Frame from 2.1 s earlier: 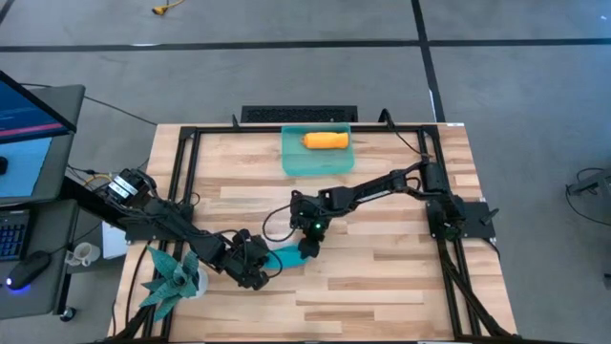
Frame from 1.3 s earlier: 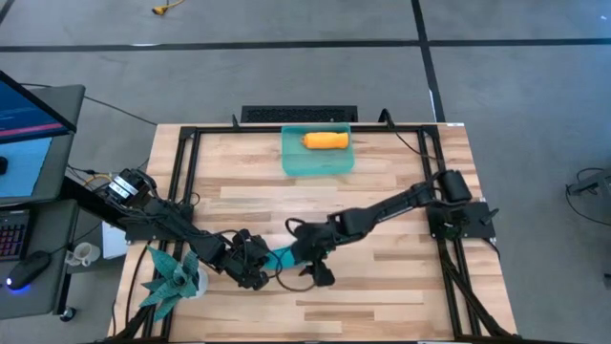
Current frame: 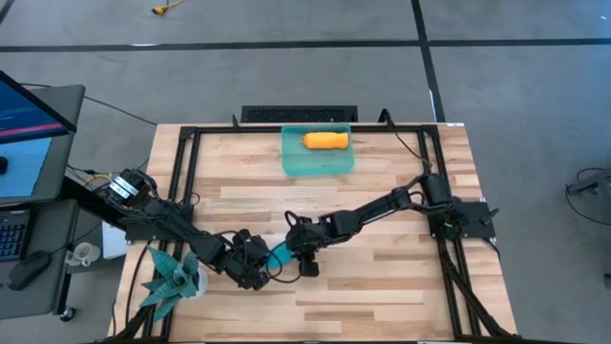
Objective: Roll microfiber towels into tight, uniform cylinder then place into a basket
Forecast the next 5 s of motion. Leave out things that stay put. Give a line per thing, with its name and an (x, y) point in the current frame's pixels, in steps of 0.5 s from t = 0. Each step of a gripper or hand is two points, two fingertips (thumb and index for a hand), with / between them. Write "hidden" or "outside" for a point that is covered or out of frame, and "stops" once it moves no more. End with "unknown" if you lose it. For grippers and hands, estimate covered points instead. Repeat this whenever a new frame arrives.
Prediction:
robot's left gripper: (267, 259)/(267, 259) (267, 256)/(268, 261) (263, 251)/(264, 255) (262, 253)/(264, 258) (270, 248)/(272, 254) (267, 245)/(270, 255) (237, 217)/(242, 225) (252, 223)/(255, 232) (254, 232)/(262, 245) (262, 241)/(270, 253) (265, 247)/(270, 255)

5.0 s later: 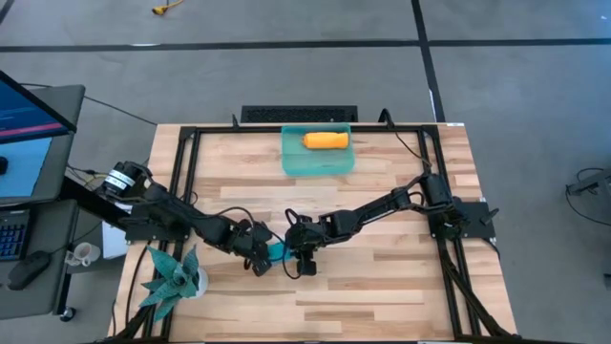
teal microfiber towel: (282, 251) (283, 251) (283, 249) (284, 246) (284, 246) (284, 246) (284, 246) (284, 246) (285, 244) (294, 233) (308, 197)
robot's left gripper: (265, 247)/(270, 255) (270, 251)/(271, 252) (270, 247)/(270, 248) (269, 246)/(270, 247) (269, 246)/(270, 246) (269, 246)/(270, 246) (269, 245)/(269, 246) (269, 245)/(269, 246) (268, 244)/(269, 245) (280, 231)/(280, 231) (288, 197)/(289, 197)
robot's right gripper: (292, 256)/(292, 249) (292, 256)/(292, 249) (291, 257)/(291, 245) (302, 247)/(300, 233) (328, 235)/(327, 221) (314, 237)/(316, 225) (298, 238)/(301, 224) (295, 247)/(297, 233) (293, 251)/(294, 245) (300, 239)/(300, 237) (309, 203)/(309, 202)

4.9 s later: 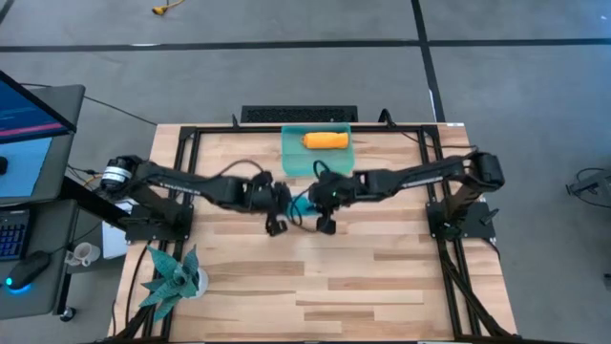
teal microfiber towel: (305, 205) (316, 165) (320, 153) (321, 158) (322, 159) stops
robot's left gripper: (285, 206)/(285, 206) (297, 161)/(298, 162) (307, 151)/(307, 151) (308, 156)/(308, 157) (305, 152)/(307, 159) (298, 134)/(301, 142) (279, 134)/(283, 141) (260, 146)/(264, 153) (253, 174)/(256, 181) (242, 180)/(243, 189) (242, 184)/(244, 192)
robot's right gripper: (306, 212)/(306, 210) (316, 177)/(316, 175) (327, 153)/(327, 152) (332, 159)/(333, 157) (335, 160)/(336, 158) (335, 162)/(337, 155) (338, 164)/(341, 152) (343, 155)/(346, 142) (367, 196)/(367, 181) (391, 202)/(389, 185) (393, 202)/(392, 185)

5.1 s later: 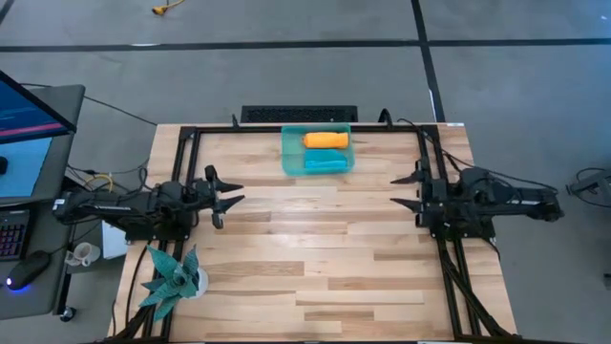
robot's right gripper: (391, 200)/(391, 183) (383, 182)/(387, 169) stops

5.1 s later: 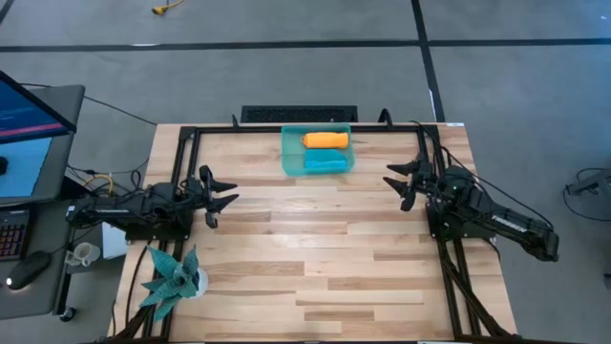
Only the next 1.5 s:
human hand: outside outside (1, 280)/(11, 268) (3, 280)/(27, 267)

